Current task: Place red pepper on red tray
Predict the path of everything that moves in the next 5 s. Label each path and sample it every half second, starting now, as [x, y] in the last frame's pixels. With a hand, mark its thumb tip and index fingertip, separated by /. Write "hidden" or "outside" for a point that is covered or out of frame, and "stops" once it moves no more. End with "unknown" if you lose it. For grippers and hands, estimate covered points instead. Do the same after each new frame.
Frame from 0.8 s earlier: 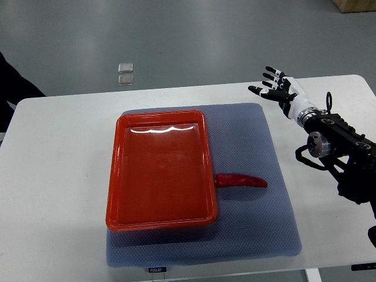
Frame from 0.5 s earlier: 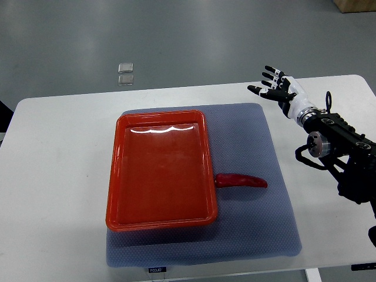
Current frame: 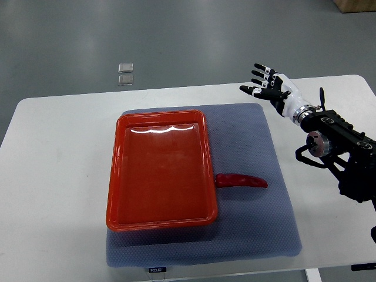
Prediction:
red pepper: [241, 180] [241, 180] [241, 180] [241, 180] [241, 180] [241, 180] [241, 180] [241, 180] [241, 178] [235, 160] [205, 144]
white and black robot hand: [240, 88]/[255, 65] [240, 85]/[254, 61] [232, 115]/[229, 78] [243, 143]/[218, 107] [248, 169]/[215, 137] [249, 182]/[217, 149] [248, 190]/[218, 156] [243, 192]/[216, 163] [243, 184]/[225, 169] [236, 165]/[222, 155] [207, 150]/[193, 139]

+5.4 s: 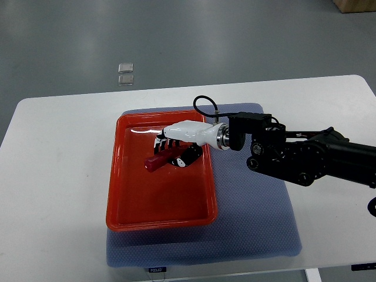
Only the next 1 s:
red pepper: [167, 157] [153, 165] [154, 169]
white and black robot hand: [172, 162]/[155, 152] [158, 169]/[142, 160] [175, 133]/[161, 96]

